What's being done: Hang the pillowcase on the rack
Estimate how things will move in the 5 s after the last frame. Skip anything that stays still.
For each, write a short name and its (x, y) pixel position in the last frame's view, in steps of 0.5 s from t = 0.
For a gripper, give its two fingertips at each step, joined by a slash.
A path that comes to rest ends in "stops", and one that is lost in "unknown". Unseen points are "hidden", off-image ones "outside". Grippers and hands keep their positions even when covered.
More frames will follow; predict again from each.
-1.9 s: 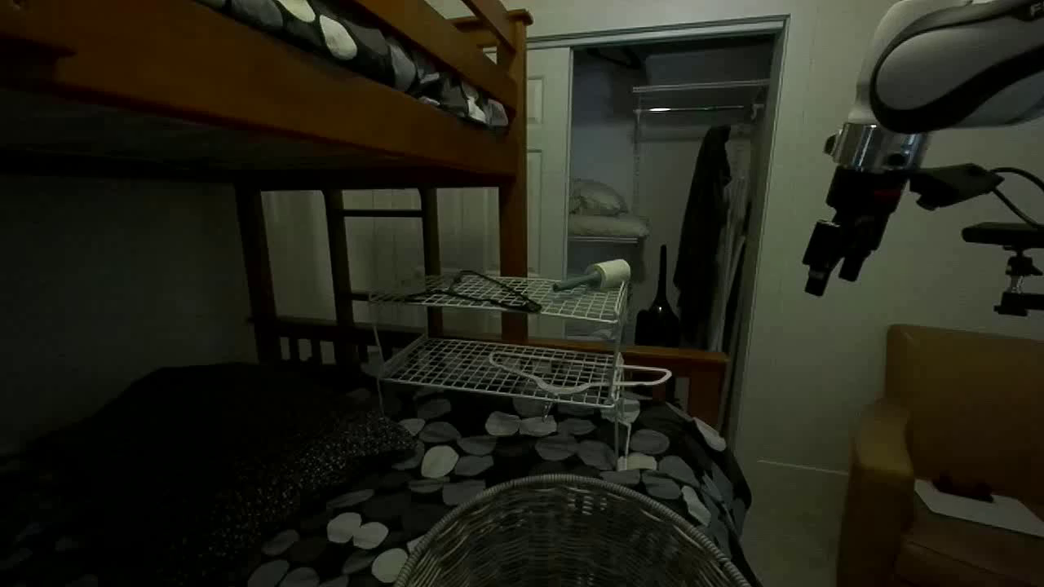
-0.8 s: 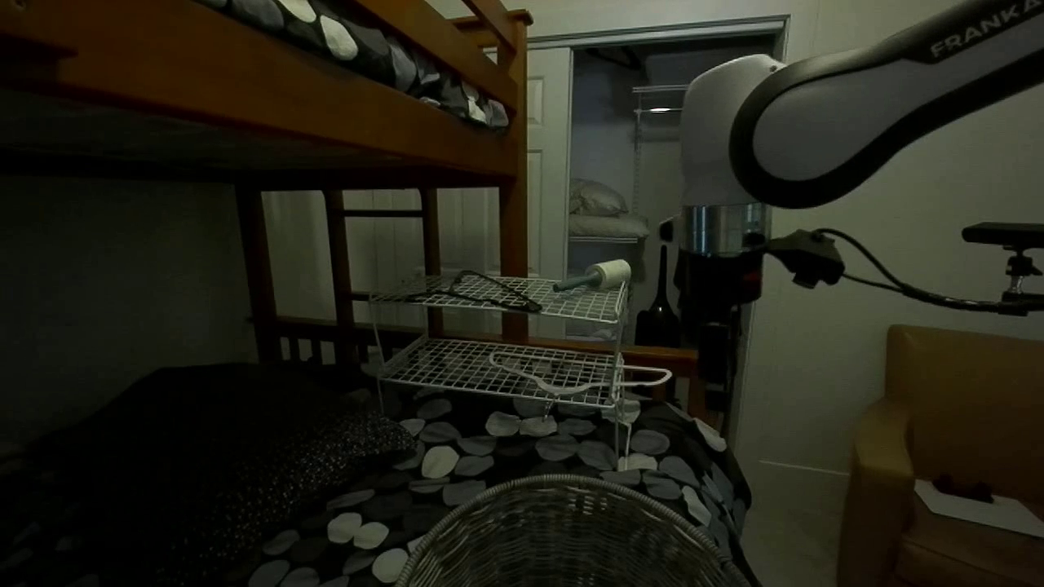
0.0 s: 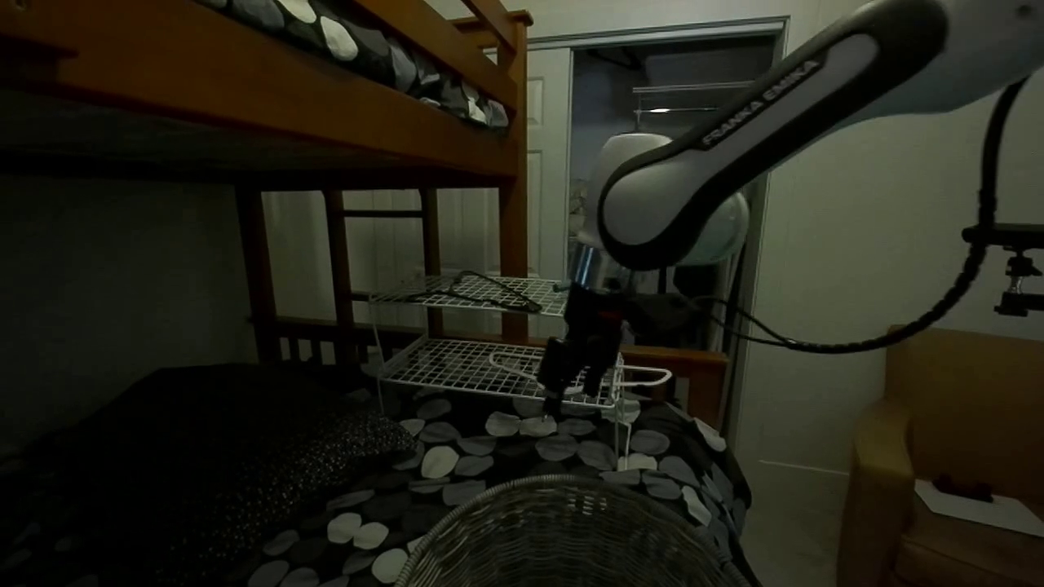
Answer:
white pillowcase: hidden hidden hidden hidden hidden hidden hidden hidden (265, 559) (283, 531) (287, 528)
gripper: (588, 395)/(553, 413) (509, 463)/(471, 490) (497, 461)/(449, 482) (394, 547)/(330, 576) outside outside outside outside (272, 478)/(270, 478) (287, 412)/(286, 412) (286, 422)/(284, 422)

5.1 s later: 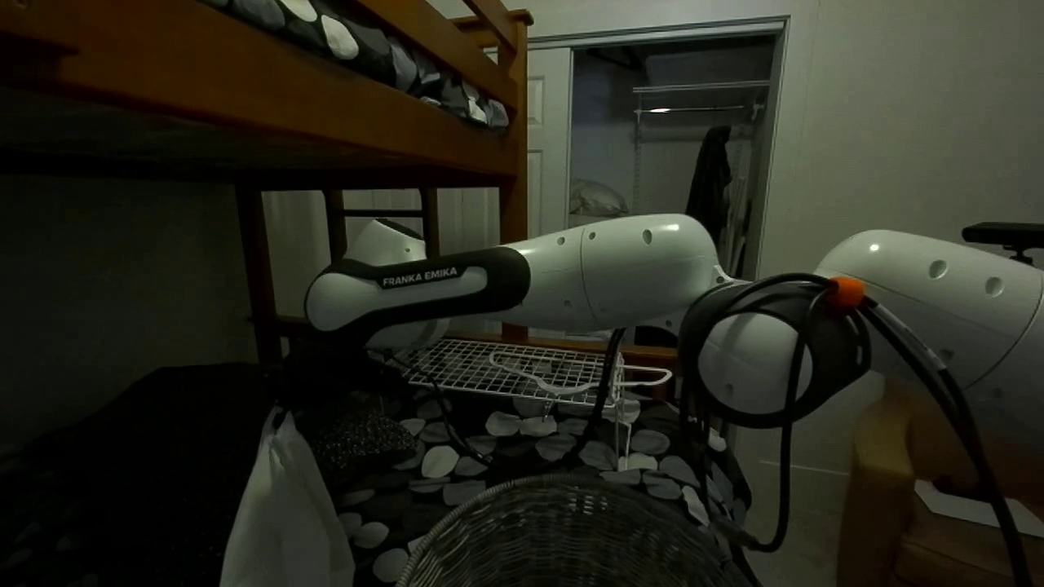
white pillowcase: (287, 528) (290, 533) (298, 531) (323, 530) (353, 531) (393, 516) (448, 482) (519, 430) (558, 385) (558, 357) (558, 329)
gripper: (283, 423)/(281, 422) (286, 429)/(284, 429) (296, 432)/(294, 431) (334, 413)/(333, 413) (380, 381)/(378, 380) (402, 401)/(400, 400) (467, 370)/(466, 370) (557, 268)/(556, 268) (540, 229)/(538, 229) (578, 170)/(577, 170) (572, 153)/(570, 153)

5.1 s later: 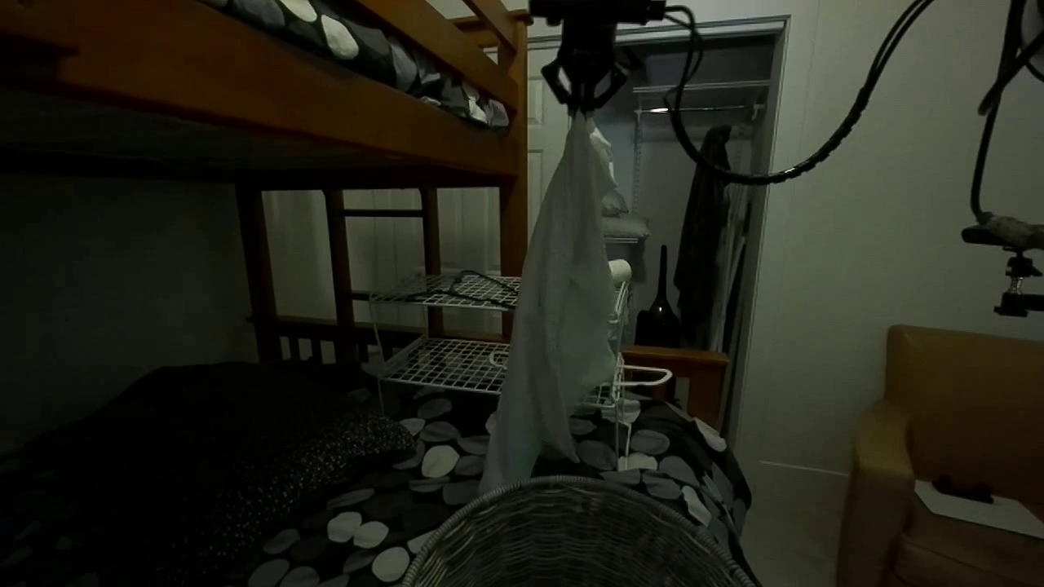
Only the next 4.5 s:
white pillowcase: (558, 321) (625, 290) (623, 310) (622, 333) (620, 357) (583, 328) (518, 287) (530, 261) (555, 285) (541, 316)
gripper: (585, 132)/(583, 132) (664, 109)/(662, 110) (650, 117)/(648, 117) (640, 163)/(639, 163) (620, 183)/(618, 183) (564, 171)/(562, 171) (533, 129)/(531, 129) (582, 114)/(581, 113) (599, 160)/(597, 160) (593, 186)/(573, 178)

